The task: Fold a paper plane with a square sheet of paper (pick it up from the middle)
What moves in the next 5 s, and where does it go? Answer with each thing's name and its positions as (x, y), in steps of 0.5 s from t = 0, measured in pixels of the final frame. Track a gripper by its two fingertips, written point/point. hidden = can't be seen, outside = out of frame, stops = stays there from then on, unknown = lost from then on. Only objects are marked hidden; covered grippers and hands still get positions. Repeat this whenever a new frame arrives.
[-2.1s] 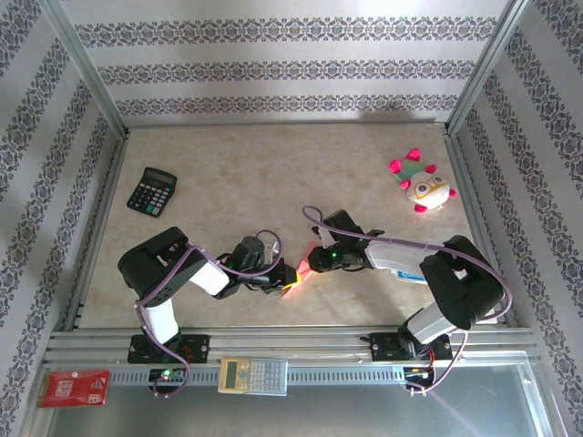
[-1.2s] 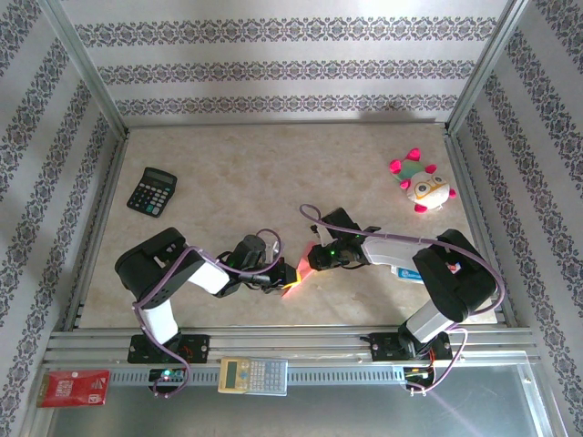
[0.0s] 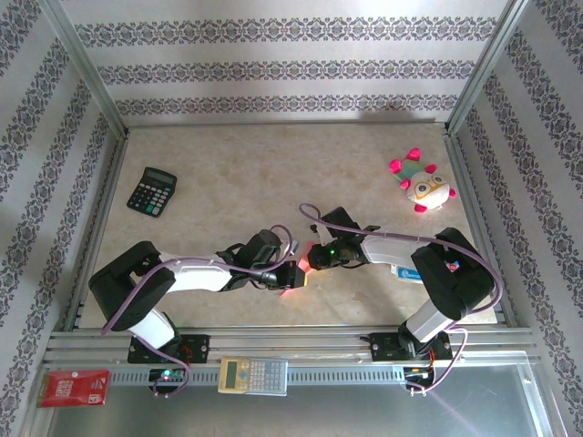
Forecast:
robot's left gripper: (305, 283)/(307, 283) (302, 284)/(303, 284) (298, 284)/(299, 284) (298, 286)/(298, 286) (297, 287)/(297, 287) (292, 290)/(293, 290) (287, 294)/(288, 294) (284, 297)/(285, 297) (277, 302)/(278, 302) (295, 287)/(296, 287) (292, 287)/(293, 287)

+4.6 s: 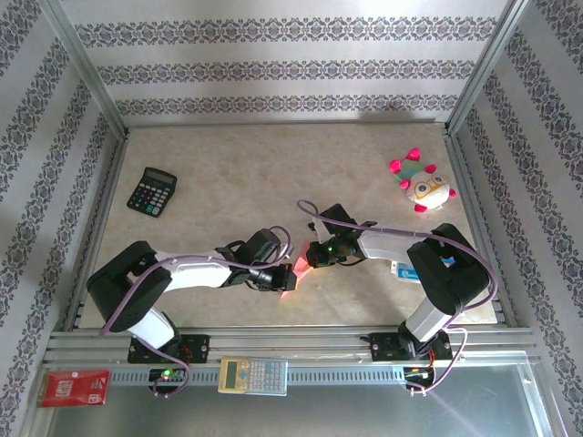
pink paper plane: (304, 264) (304, 264) (304, 264) (304, 264) (304, 264) (303, 263) (302, 263) (302, 263) (302, 262) (302, 261) (309, 248)
robot's right gripper: (310, 261)/(311, 261) (310, 261)/(311, 261) (310, 261)/(311, 261) (310, 260)/(311, 260) (309, 260)/(312, 260) (302, 251)/(306, 250) (297, 275)/(298, 275) (293, 278)/(294, 278) (295, 273)/(296, 274) (306, 262)/(306, 262) (321, 241)/(322, 241)

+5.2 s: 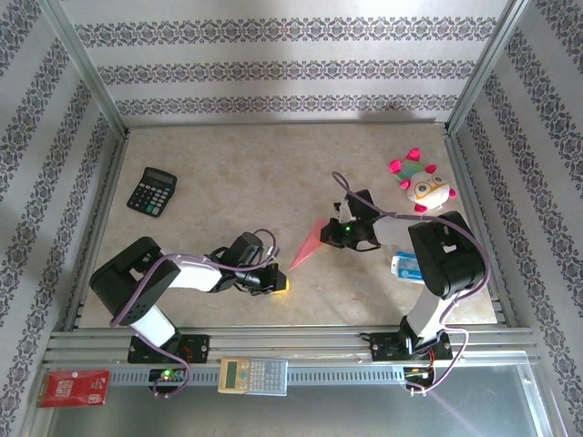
pink paper plane: (313, 239) (291, 259) (291, 259) (292, 259) (292, 259) (291, 259) (289, 260) (286, 260) (289, 260) (298, 262) (307, 264)
robot's left gripper: (288, 288)/(288, 288) (288, 274)/(289, 274) (283, 279)/(284, 279) (283, 280)/(283, 280) (283, 280)/(284, 280) (283, 280)/(284, 280) (266, 265)/(274, 263) (253, 263)/(262, 260) stops
robot's right gripper: (320, 240)/(321, 240) (297, 257)/(298, 257) (296, 258)/(297, 258) (307, 248)/(308, 249) (324, 233)/(325, 233) (305, 254)/(308, 254) (298, 261)/(309, 262) (280, 254)/(309, 256) (288, 255)/(314, 255) (298, 257)/(315, 258) (309, 256)/(318, 258)

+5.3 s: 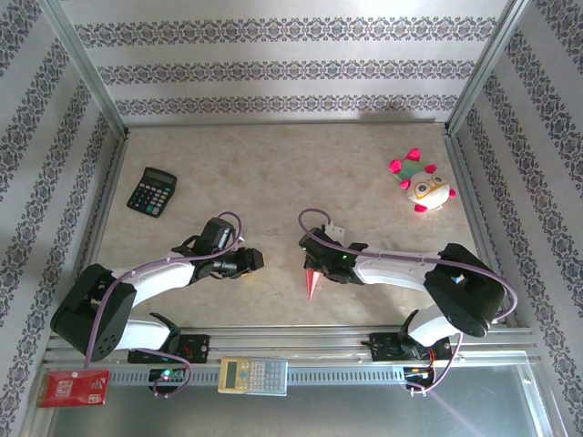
pink paper plane: (314, 264) (291, 254) (282, 256) (273, 257) (277, 259) stops
robot's left gripper: (255, 268)/(264, 264) (254, 264)/(264, 261) (251, 259)/(261, 255) (238, 257)/(250, 251) (237, 263)/(250, 256) (261, 261)/(273, 257) (273, 257)/(283, 254) (272, 252)/(282, 249) (270, 254)/(278, 252) (276, 254)/(282, 252) (279, 253)/(284, 252)
robot's right gripper: (316, 257)/(317, 257) (296, 246)/(298, 247) (289, 251)/(295, 252) (268, 250)/(284, 250) (280, 248)/(284, 248) (295, 256)/(296, 256) (289, 253)/(292, 253) stops

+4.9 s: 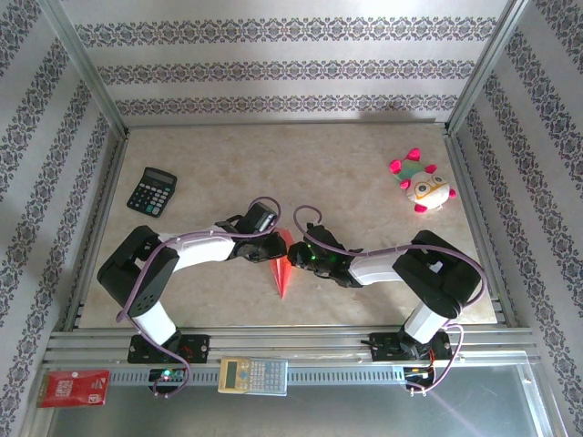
pink paper plane: (281, 259) (278, 248) (271, 230) (276, 226) (276, 227) (278, 227) (277, 227) (275, 227) (272, 227) stops
robot's left gripper: (279, 253)/(284, 252) (279, 245)/(280, 245) (272, 226)/(274, 226) (275, 221)/(280, 221) (271, 223)/(283, 223) (270, 224)/(285, 225) (268, 225)/(282, 226) (266, 225)/(283, 226) (265, 223)/(282, 225) (263, 208)/(282, 209) (178, 200)/(212, 194)
robot's right gripper: (290, 253)/(292, 254) (295, 243)/(304, 247) (318, 231)/(326, 237) (321, 234)/(329, 239) (320, 237)/(329, 242) (321, 235)/(329, 241) (320, 237)/(329, 243) (320, 238)/(328, 244) (320, 238)/(328, 244) (316, 232)/(325, 237) (341, 196)/(371, 198)

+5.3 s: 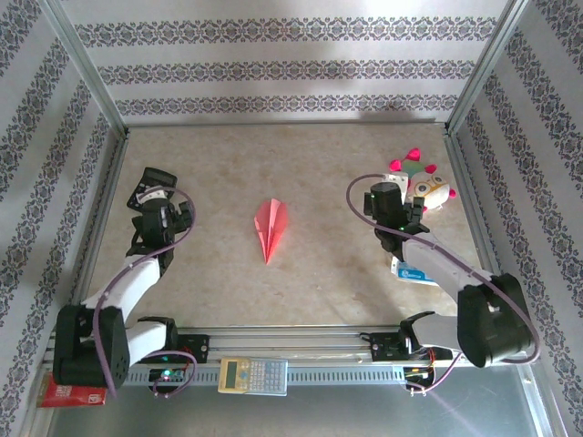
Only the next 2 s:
robot's left gripper: (149, 215)/(182, 206) (158, 212)/(189, 206) (168, 206)/(198, 204) stops
robot's right gripper: (377, 196)/(411, 199) (390, 196)/(422, 201) (385, 200)/(416, 204) stops

